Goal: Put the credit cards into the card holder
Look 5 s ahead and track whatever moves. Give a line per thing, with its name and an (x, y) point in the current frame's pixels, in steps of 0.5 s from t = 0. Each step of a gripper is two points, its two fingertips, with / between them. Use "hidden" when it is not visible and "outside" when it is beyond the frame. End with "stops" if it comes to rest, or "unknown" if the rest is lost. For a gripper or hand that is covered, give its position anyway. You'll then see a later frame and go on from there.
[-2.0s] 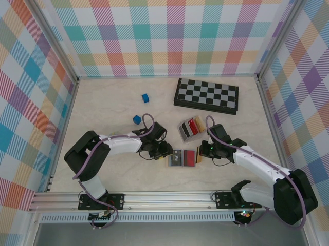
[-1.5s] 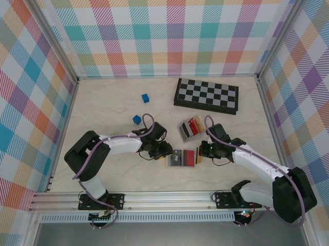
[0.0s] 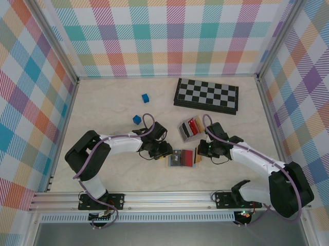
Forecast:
gold card with black stripe: (198, 155) (198, 155) (198, 155) (198, 155) (199, 155) (198, 155) (196, 152) (191, 150) (188, 151) (192, 151) (196, 151)
robot's left gripper: (165, 157)/(171, 155) (165, 157)/(171, 155) (165, 157)/(171, 155) (165, 157)/(171, 155) (165, 157)/(171, 155) (165, 157)/(171, 155) (165, 157)/(171, 155) (165, 156)/(172, 154) (165, 152)/(175, 149) (164, 151)/(174, 148) (162, 149)/(172, 146)
robot's right gripper: (199, 151)/(199, 151) (194, 150)/(195, 150) (199, 148)/(200, 148) (198, 150)/(198, 150) (198, 149)/(198, 149) (198, 150)/(199, 150) (196, 148)/(197, 148) (191, 146)/(191, 147) (188, 147)/(189, 147) (188, 147)/(189, 147) (193, 147)/(193, 147)

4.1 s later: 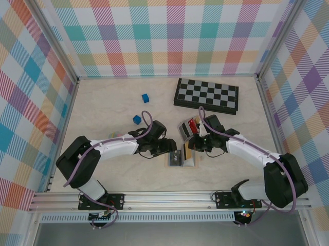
gold card with black stripe: (188, 151) (193, 151) (197, 151) (191, 153) (185, 155) (185, 156) (184, 156) (184, 156) (181, 157) stops
robot's left gripper: (165, 152)/(175, 149) (164, 150)/(174, 147) (161, 149)/(172, 147) (165, 153)/(175, 151) (166, 156)/(172, 154) stops
robot's right gripper: (188, 147)/(189, 147) (188, 147)/(188, 147) (198, 146)/(198, 146) (190, 151)/(190, 151) (186, 151)/(186, 151) (187, 152)/(188, 152) (185, 152)/(186, 152) (185, 152)/(185, 152) (181, 153)/(182, 154) (182, 155)/(185, 156) (183, 154)/(187, 155)

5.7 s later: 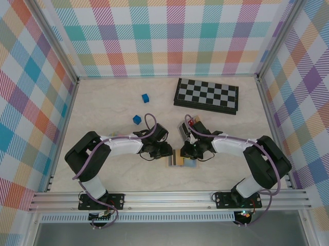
black card: (186, 130) (186, 130) (186, 130) (186, 130) (186, 131) (187, 131) (189, 129) (189, 127) (188, 121) stops
robot's left gripper: (166, 156)/(171, 155) (166, 156)/(171, 155) (166, 156)/(170, 155) (166, 155)/(171, 154) (163, 144)/(169, 142) (162, 142)/(168, 139) (162, 142)/(168, 139) (162, 142)/(168, 139) (164, 141)/(170, 138) (172, 132)/(178, 126) (182, 124)/(186, 116)
robot's right gripper: (181, 156)/(183, 157) (178, 156)/(181, 157) (189, 158)/(192, 158) (191, 141)/(197, 141) (185, 128)/(191, 127) (185, 128)/(192, 125) (189, 125)/(193, 123) (190, 123)/(191, 123) (193, 122)/(193, 122) (194, 118)/(194, 118) (193, 116)/(193, 116)

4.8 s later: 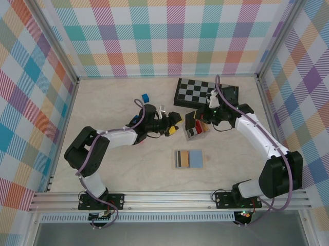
black card: (190, 120) (188, 118) (187, 117) (187, 115) (187, 117) (187, 117) (187, 118) (181, 124) (174, 132) (172, 136) (180, 147)
black card: hidden hidden hidden hidden hidden (188, 117) (190, 117) (196, 119) (195, 123) (191, 124) (190, 128)
robot's left gripper: (178, 127)/(183, 120) (186, 116)/(186, 115) (184, 115)/(184, 115) (184, 114)/(184, 113) (184, 115)/(184, 114) (184, 116)/(184, 114) (184, 117)/(184, 115) (181, 122)/(181, 122) (170, 131)/(170, 131) (169, 135)/(169, 135) (179, 142)/(179, 142)
robot's right gripper: (194, 117)/(194, 117) (193, 115)/(193, 115) (190, 114)/(192, 117) (188, 114)/(191, 117) (189, 115)/(190, 117) (190, 115)/(191, 117) (192, 115)/(193, 116) (198, 115)/(198, 115) (194, 123)/(194, 123) (191, 123)/(191, 123) (194, 126)/(198, 126)

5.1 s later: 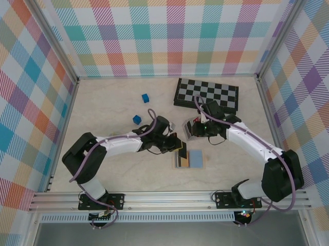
black card: (182, 150) (186, 156) (186, 156) (187, 157) stops
robot's left gripper: (182, 147)/(182, 147) (186, 153)/(186, 153) (185, 154)/(185, 154) (187, 154)/(187, 154) (186, 156)/(186, 156) (186, 157)/(186, 157) (187, 155)/(187, 155) (189, 156)/(190, 156) (187, 157)/(189, 156) (185, 158)/(188, 157) (186, 157)/(186, 157)
robot's right gripper: (194, 131)/(198, 131) (198, 154)/(201, 154) stops

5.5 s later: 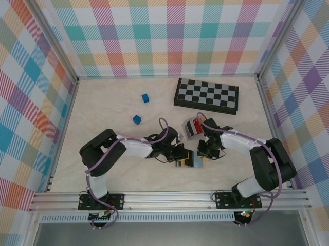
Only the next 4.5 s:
black card: (189, 158) (192, 158) (190, 158) (193, 159) (192, 159) (190, 159) (193, 160) stops
robot's left gripper: (188, 158)/(188, 158) (191, 158)/(191, 158) (188, 159)/(188, 159) (191, 159)/(191, 159) (189, 160)/(191, 159) (185, 160)/(189, 160) (188, 160)/(192, 159) (192, 162)/(197, 162) (184, 156)/(194, 156) (162, 146)/(172, 142)
robot's right gripper: (200, 156)/(202, 157) (200, 156)/(202, 156) (199, 155)/(202, 156) (199, 155)/(202, 156) (201, 156)/(205, 157) (202, 156)/(204, 157) (202, 156)/(204, 157) (202, 156)/(204, 157) (201, 149)/(206, 151) (193, 126)/(201, 126)

